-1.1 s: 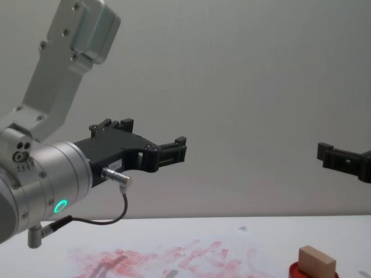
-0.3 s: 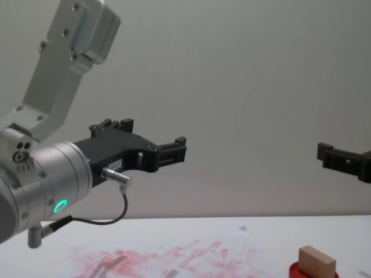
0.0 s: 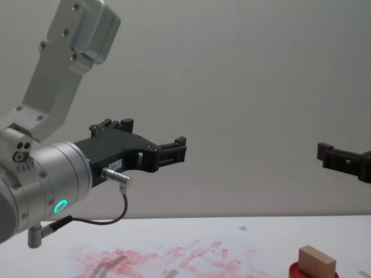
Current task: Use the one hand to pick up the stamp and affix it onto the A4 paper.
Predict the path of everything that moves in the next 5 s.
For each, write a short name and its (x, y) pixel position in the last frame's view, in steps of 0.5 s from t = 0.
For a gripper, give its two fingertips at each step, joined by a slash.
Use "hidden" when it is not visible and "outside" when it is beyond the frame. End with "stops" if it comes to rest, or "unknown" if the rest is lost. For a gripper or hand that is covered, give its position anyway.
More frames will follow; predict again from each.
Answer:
wooden block stamp: (317, 264) (317, 264) (317, 264) (317, 264) (317, 264) (317, 264) (317, 264) (312, 257) (306, 249) (279, 223) (236, 212)
robot's right gripper: (321, 144)/outside (329, 152)/outside (340, 185)/outside (322, 222)/(370, 210) (301, 246)/(345, 231) (291, 264)/(333, 247) (294, 267)/(325, 254) (304, 265)/(316, 259) (304, 260)/(314, 256) (277, 218)/(286, 213) (228, 201)/(236, 196)

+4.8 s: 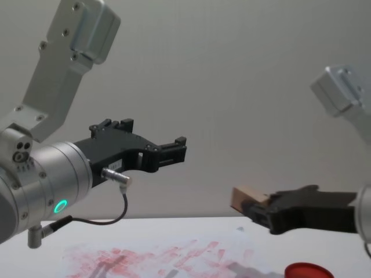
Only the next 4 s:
wooden block stamp: (250, 203) (214, 225) (210, 272) (224, 247) (238, 222) (260, 205) (316, 221) (328, 241) (320, 262)
robot's right gripper: (247, 200)/(256, 195) (211, 221)/(219, 216) (206, 268)/(214, 262) outside/(215, 274) (213, 242)/(221, 236) (256, 194)/(265, 189) (315, 215)/(325, 211) (325, 242)/(334, 237) (316, 253)/(325, 249)

